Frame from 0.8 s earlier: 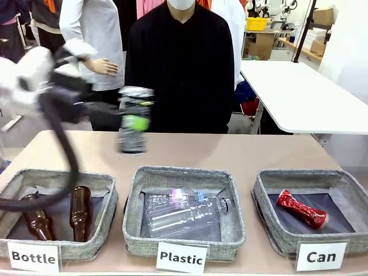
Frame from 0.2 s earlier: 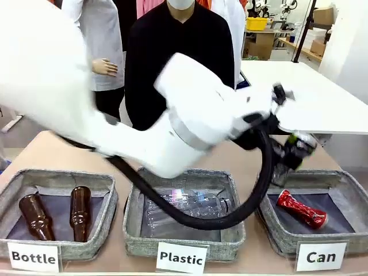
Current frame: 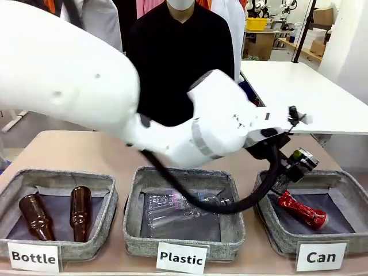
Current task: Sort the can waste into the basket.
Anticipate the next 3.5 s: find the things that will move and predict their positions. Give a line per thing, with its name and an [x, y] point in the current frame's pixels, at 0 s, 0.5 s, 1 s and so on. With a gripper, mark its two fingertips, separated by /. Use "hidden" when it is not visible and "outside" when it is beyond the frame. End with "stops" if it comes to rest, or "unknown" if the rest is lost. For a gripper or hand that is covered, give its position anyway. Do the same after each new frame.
crushed black can: [293, 171] [320, 160] [320, 167] [323, 193] [324, 208] stops
crushed red can: [302, 209] [302, 209] [302, 209] [301, 214] [300, 217] stops
robot's left gripper: [300, 181]/[293, 175] [326, 172]/[318, 166] [332, 177]/[316, 166] [335, 179]/[314, 164] [325, 148]/[300, 142] [202, 87]/[191, 102] [60, 85]/[70, 109] [49, 93]/[61, 117]
robot's right gripper: outside outside outside outside outside [340, 106]/[346, 71] [280, 124]/[282, 88] [275, 125]/[277, 89]

